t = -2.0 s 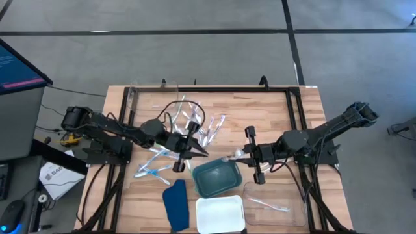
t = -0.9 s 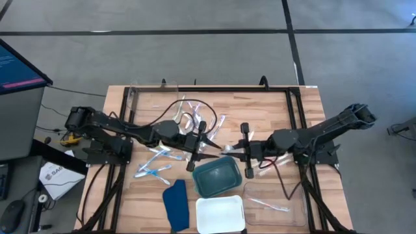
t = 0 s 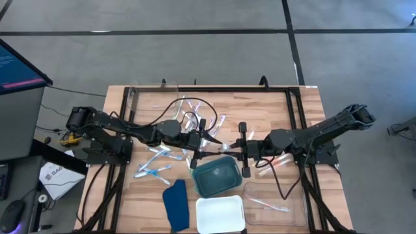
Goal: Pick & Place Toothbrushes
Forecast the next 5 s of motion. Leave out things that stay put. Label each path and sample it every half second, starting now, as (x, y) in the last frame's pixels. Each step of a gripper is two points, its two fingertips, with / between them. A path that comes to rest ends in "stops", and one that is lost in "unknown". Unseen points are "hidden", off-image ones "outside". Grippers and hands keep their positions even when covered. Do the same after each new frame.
orange wrapped toothbrush: (224, 149) (224, 148) (224, 147) (222, 147) (215, 146) (212, 147) (203, 149) (198, 160) (196, 159) stops
robot's left gripper: (223, 145)/(221, 154) (222, 147)/(221, 152) (221, 150)/(221, 151) (220, 152)/(220, 153) (216, 150)/(216, 151) (213, 149)/(213, 150) (193, 153)/(193, 154) (184, 162)/(184, 162) (187, 158)/(187, 159) stops
robot's right gripper: (219, 152)/(219, 151) (219, 151)/(219, 150) (219, 153)/(219, 150) (218, 152)/(218, 148) (217, 147)/(217, 141) (218, 154)/(219, 137) (219, 155)/(221, 138) (214, 157)/(215, 142) (206, 162)/(208, 147) stops

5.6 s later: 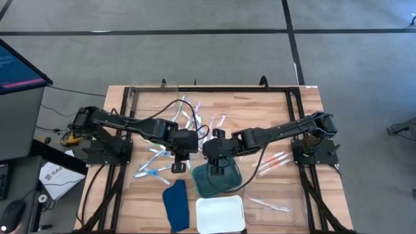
orange wrapped toothbrush: (195, 156) (195, 155) (194, 155) (196, 157) (195, 157) (200, 160) (211, 165) (231, 176) (262, 198) (262, 203) (265, 203)
robot's left gripper: (189, 158)/(189, 159) (189, 157)/(189, 159) (191, 151)/(190, 156) (196, 160)/(194, 165) (189, 143)/(188, 149) (192, 146)/(191, 151) (193, 146)/(192, 152) (193, 147)/(192, 152) (195, 155)/(194, 160) (189, 174)/(187, 179) (181, 186)/(177, 192)
robot's right gripper: (205, 157)/(206, 152) (207, 155)/(207, 154) (209, 155)/(209, 154) (210, 156)/(210, 154) (204, 157)/(204, 156) (204, 160)/(204, 159) (218, 167)/(218, 166) (242, 179)/(242, 178) (270, 203)/(270, 203) (268, 210)/(268, 210) (269, 209)/(270, 208)

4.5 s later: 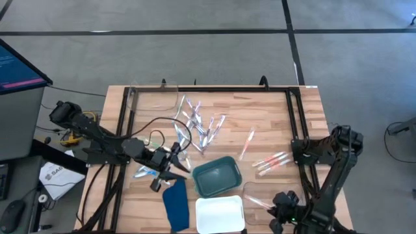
robot's left gripper: (189, 174)/(187, 179) (181, 186)/(177, 192) (180, 188)/(176, 194) (180, 188)/(177, 193) (181, 185)/(178, 191) (195, 161)/(193, 167) (197, 137)/(197, 142) (201, 138)/(201, 143) (198, 146)/(197, 150) (197, 140)/(197, 144) (198, 136)/(197, 141)
robot's right gripper: (268, 210)/(268, 210) (269, 209)/(270, 208) (268, 212)/(271, 210) (266, 216)/(272, 210) (251, 189)/(257, 179) (233, 151)/(241, 142) (227, 133)/(234, 125) (214, 145)/(217, 135) (201, 147)/(203, 136) (195, 135)/(195, 125) (196, 135)/(197, 126)

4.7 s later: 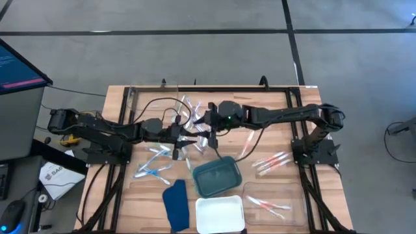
robot's left gripper: (197, 136)/(197, 141) (197, 134)/(197, 138) (190, 139)/(190, 143) (182, 150)/(182, 154) (180, 155)/(180, 159) (178, 156)/(178, 160) (175, 163)/(175, 167) (180, 161)/(178, 165) (180, 159)/(179, 163) (164, 182)/(162, 185) (163, 178)/(162, 182)
robot's right gripper: (194, 133)/(194, 124) (198, 133)/(199, 124) (202, 129)/(203, 120) (202, 128)/(204, 120) (203, 129)/(204, 120) (208, 133)/(210, 124) stops

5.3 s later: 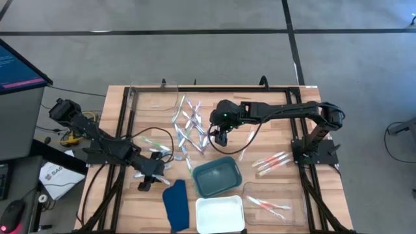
blue wrapped toothbrush: (154, 174) (154, 174) (154, 173) (156, 175) (160, 176) (164, 172) (166, 166) (174, 146) (178, 126) (171, 101) (163, 80)
robot's left gripper: (163, 176)/(161, 182) (163, 175)/(160, 184) (163, 175)/(161, 180) (162, 177)/(162, 178) (168, 179)/(168, 180) (173, 172)/(173, 172) (173, 171)/(173, 172) (181, 161)/(181, 162) (181, 122)/(181, 123) (174, 94)/(174, 95) (162, 73)/(162, 73)

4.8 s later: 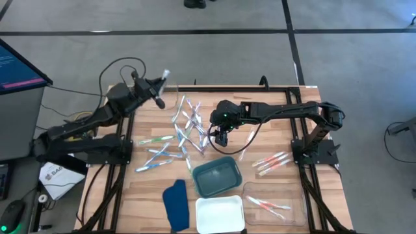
blue wrapped toothbrush: (163, 83) (163, 76) (161, 76) (157, 84) (157, 93) (158, 97) (155, 99) (153, 101) (152, 103) (153, 104) (154, 106)
robot's left gripper: (165, 77)/(166, 78) (164, 69)/(165, 69) (169, 71)/(170, 72) (164, 82)/(164, 82) (166, 92)/(166, 93) (166, 97)/(166, 97) (165, 98)/(165, 98) (160, 99)/(160, 100) (160, 101)/(161, 101) stops

